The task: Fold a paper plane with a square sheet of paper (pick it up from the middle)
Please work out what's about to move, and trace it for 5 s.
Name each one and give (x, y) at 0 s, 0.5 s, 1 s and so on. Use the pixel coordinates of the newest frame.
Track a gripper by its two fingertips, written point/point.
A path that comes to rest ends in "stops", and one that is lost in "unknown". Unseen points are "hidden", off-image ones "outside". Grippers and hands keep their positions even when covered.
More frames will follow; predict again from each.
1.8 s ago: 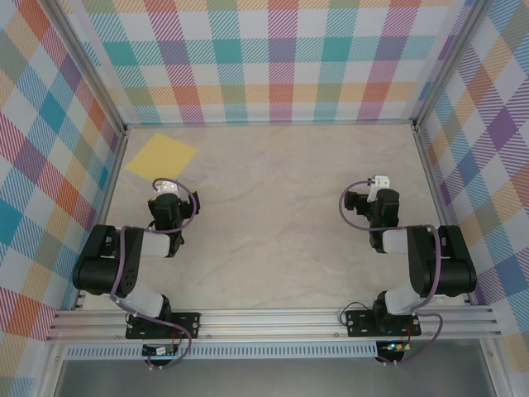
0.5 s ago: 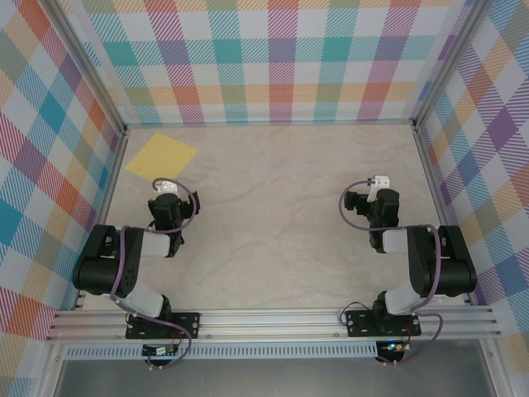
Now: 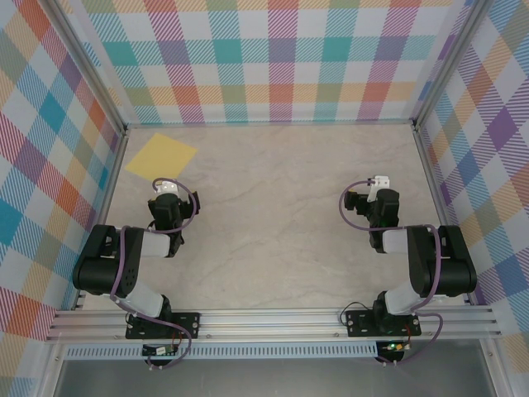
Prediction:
yellow paper sheet: (161, 159) (161, 159) (161, 159) (161, 159) (161, 159) (169, 166) (187, 175) (208, 183) (228, 192) (229, 192) (250, 206)
robot's left gripper: (161, 198)/(190, 193) (164, 196)/(192, 193) (154, 177)/(181, 165) (175, 169)/(199, 156) (166, 177)/(187, 162) (174, 184)/(191, 166) (211, 201)/(226, 180) (230, 212)/(245, 189) (183, 215)/(201, 192) (177, 227)/(197, 206) (183, 227)/(203, 208)
robot's right gripper: (351, 190)/(379, 191) (350, 190)/(377, 190) (350, 177)/(377, 183) (333, 190)/(353, 202) (330, 194)/(348, 207) (327, 199)/(344, 214) (320, 204)/(337, 219) (307, 210)/(326, 224) (248, 200)/(270, 207) (217, 203)/(240, 207) (245, 226)/(270, 224)

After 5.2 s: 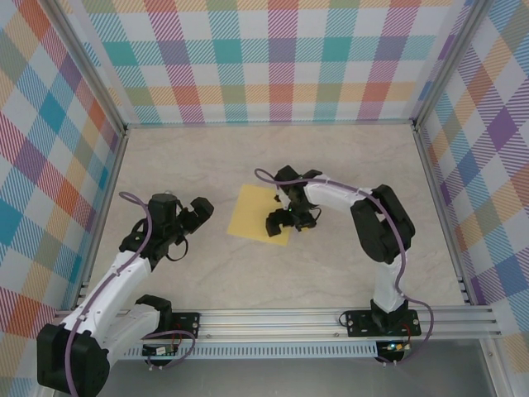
yellow paper sheet: (264, 214) (264, 214) (274, 221) (285, 226) stops
robot's left gripper: (188, 225)/(208, 207) (195, 225)/(215, 207) (199, 228)/(219, 211) (225, 227)/(247, 215) (229, 225)/(251, 212) (230, 223)/(251, 210) (226, 218)/(248, 204) (221, 215)/(244, 203) (232, 220)/(253, 208) (227, 221)/(248, 207) (231, 224)/(252, 211)
robot's right gripper: (273, 235)/(297, 230) (248, 214)/(270, 218) (253, 229)/(276, 229) (280, 235)/(303, 230) (279, 224)/(304, 227) (280, 222)/(308, 225) (284, 212)/(313, 213) (285, 215)/(314, 219) (276, 212)/(305, 215) (273, 221)/(302, 224) (272, 223)/(300, 225)

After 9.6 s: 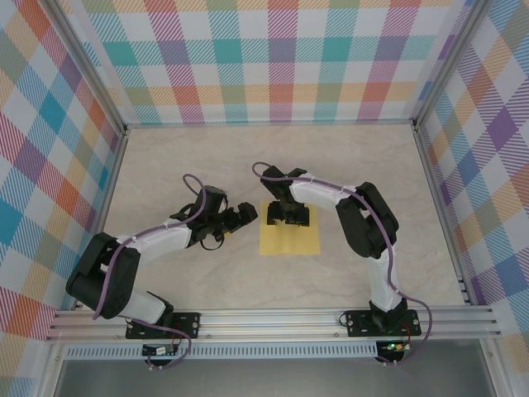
yellow paper sheet: (289, 227) (288, 228) (286, 229) (285, 229) (285, 229) (285, 229) (282, 223) (278, 216) (274, 210) (274, 225) (279, 227)
robot's right gripper: (276, 224)/(298, 225) (283, 221)/(295, 222) (270, 203)/(279, 207) (279, 216)/(288, 224) (268, 220)/(295, 221) (272, 229)/(300, 228) (276, 229)/(295, 229) (280, 223)/(289, 224) (274, 208)/(280, 213) (274, 224)/(280, 229) (280, 223)/(288, 229)

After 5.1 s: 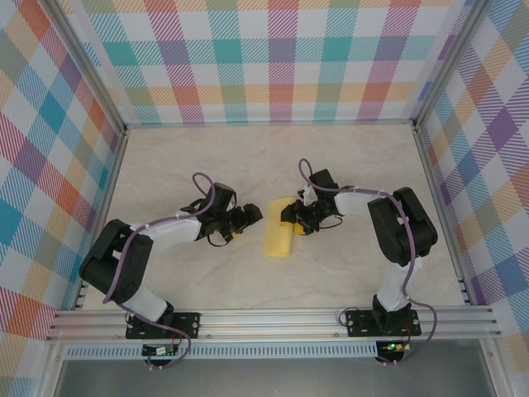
yellow paper sheet: (280, 227) (281, 228) (278, 228) (270, 226) (268, 224) (271, 225) stops
robot's left gripper: (243, 230)/(260, 219) (258, 232)/(274, 223) (256, 233)/(272, 224) (244, 227)/(262, 217) (242, 229)/(259, 219) stops
robot's right gripper: (280, 223)/(289, 229) (286, 223)/(296, 230) (285, 226)/(293, 232) (271, 225)/(276, 229) (274, 223)/(283, 229) (280, 225)/(289, 230) (284, 226)/(293, 230) (278, 222)/(287, 228) (278, 222)/(284, 225) (281, 222)/(288, 225) (285, 222)/(295, 225)

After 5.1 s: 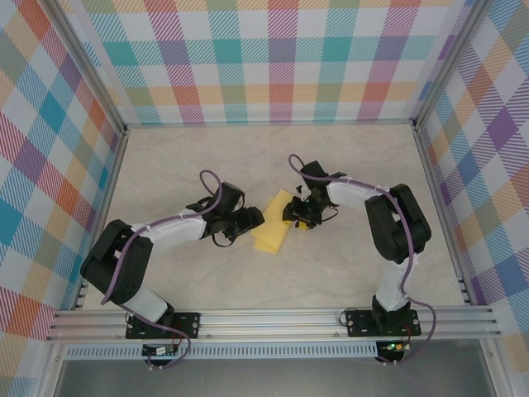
robot's left gripper: (245, 230)/(260, 221) (249, 226)/(265, 217) (259, 227)/(271, 221) (265, 222)/(266, 222) (269, 222)/(271, 221) (278, 214)/(279, 213) (276, 219)/(277, 218) (272, 220)/(273, 219) (253, 220)/(265, 212) (232, 220)/(247, 212) (232, 220)/(247, 212)

